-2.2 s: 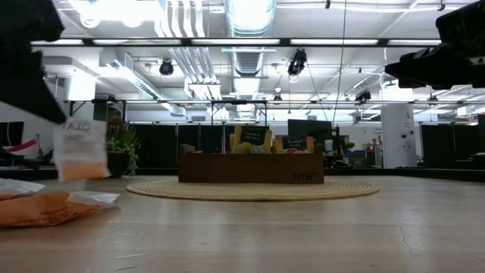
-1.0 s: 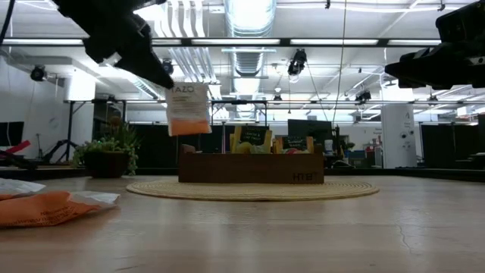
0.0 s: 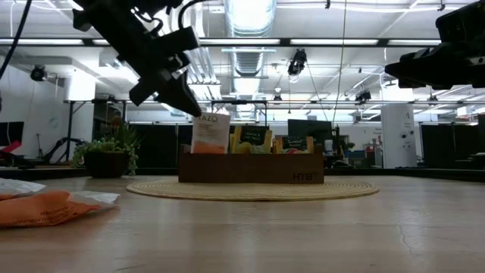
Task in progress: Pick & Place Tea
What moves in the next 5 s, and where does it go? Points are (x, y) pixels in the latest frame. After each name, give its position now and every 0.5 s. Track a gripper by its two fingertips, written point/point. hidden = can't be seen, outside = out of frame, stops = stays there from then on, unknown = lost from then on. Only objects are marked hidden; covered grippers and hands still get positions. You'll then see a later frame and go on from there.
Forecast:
white and orange Tazo tea packet: (211, 135) (211, 143) (210, 146) (210, 147) (211, 150) stops
robot's left gripper: (198, 109)/(198, 109) (199, 121)/(199, 121) (198, 122)/(198, 122) (199, 123)/(199, 123) (200, 123)/(200, 124) (197, 117)/(198, 121) (206, 117)/(207, 119) (209, 125)/(210, 128) (210, 126)/(211, 126) (204, 131)/(204, 131) (208, 127)/(208, 127)

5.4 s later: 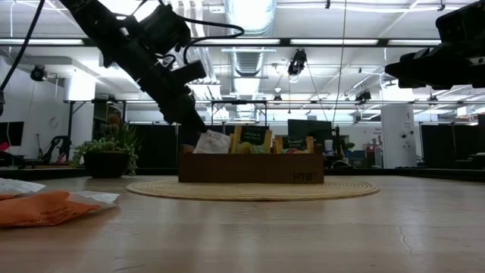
robot's left gripper: (205, 128)/(205, 128) (207, 121)/(207, 121) (206, 122)/(207, 122) (205, 120)/(207, 123) (193, 97)/(195, 100) (169, 68)/(168, 68) (137, 63)/(130, 56) (85, 120)/(69, 112) (74, 165)/(56, 161) (78, 186)/(61, 184) (72, 198)/(61, 198)

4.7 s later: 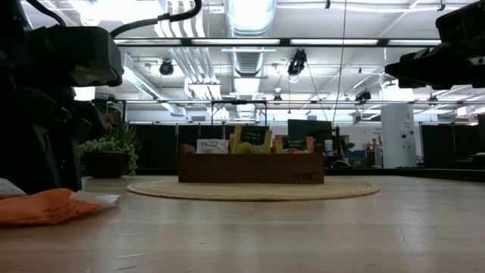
white and orange Tazo tea packet: (52, 206) (43, 207) (107, 181) (148, 148) (158, 118) (177, 106) (184, 114) (196, 124) (204, 134) (209, 139) (212, 144)
robot's left gripper: (75, 196)/(58, 195) (69, 193)/(68, 193) (121, 145)/(121, 145) (142, 86)/(142, 86) (142, 72)/(142, 72) (163, 67)/(163, 67) (176, 81)/(176, 81) (191, 99)/(191, 99) (196, 111)/(196, 111) (200, 119)/(200, 119) (204, 121)/(204, 121)

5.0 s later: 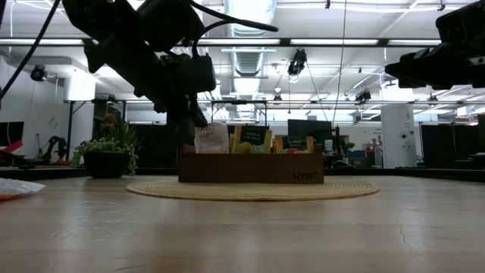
white and orange Tazo tea packet: (212, 144) (211, 152) (212, 159) (213, 163) stops
robot's left gripper: (204, 121)/(204, 121) (207, 125)/(207, 126) (200, 109)/(202, 120) (200, 103)/(202, 113) (194, 80)/(198, 89) (169, 32)/(173, 38) outside outside outside outside outside

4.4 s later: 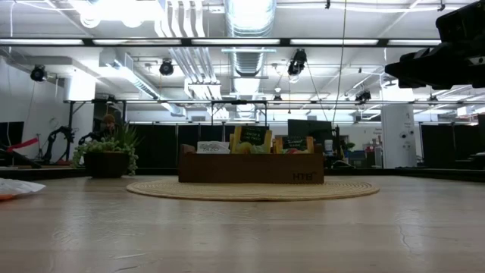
orange-backed tea packet: (8, 189) (5, 187) (3, 184) (17, 180) (43, 175) (77, 164) (146, 129) (182, 111) (194, 125) (208, 135) (214, 135)
robot's left gripper: outside outside outside outside outside (73, 134)/(73, 134) (148, 99)/(148, 99) (175, 75)/(175, 75) (186, 102)/(186, 102) (205, 113)/(205, 113) (210, 112)/(210, 112)

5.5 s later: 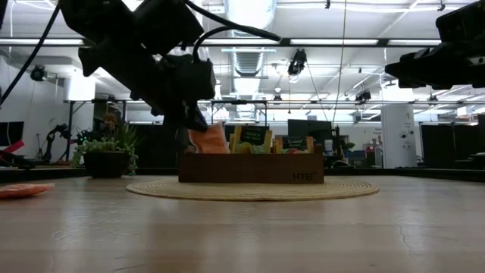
orange-backed tea packet: (210, 145) (208, 149) (210, 152) (210, 153) (207, 153) (206, 153) (206, 153) (212, 158) (214, 161) (208, 162) (202, 156)
robot's left gripper: (205, 126)/(205, 126) (206, 128)/(206, 128) (208, 129)/(208, 129) (209, 123)/(210, 133) (200, 104)/(201, 118) (198, 119)/(197, 125) (202, 143)/(202, 143) (209, 157)/(209, 157) (206, 154)/(206, 154) (205, 163)/(205, 163) (203, 141)/(203, 141)

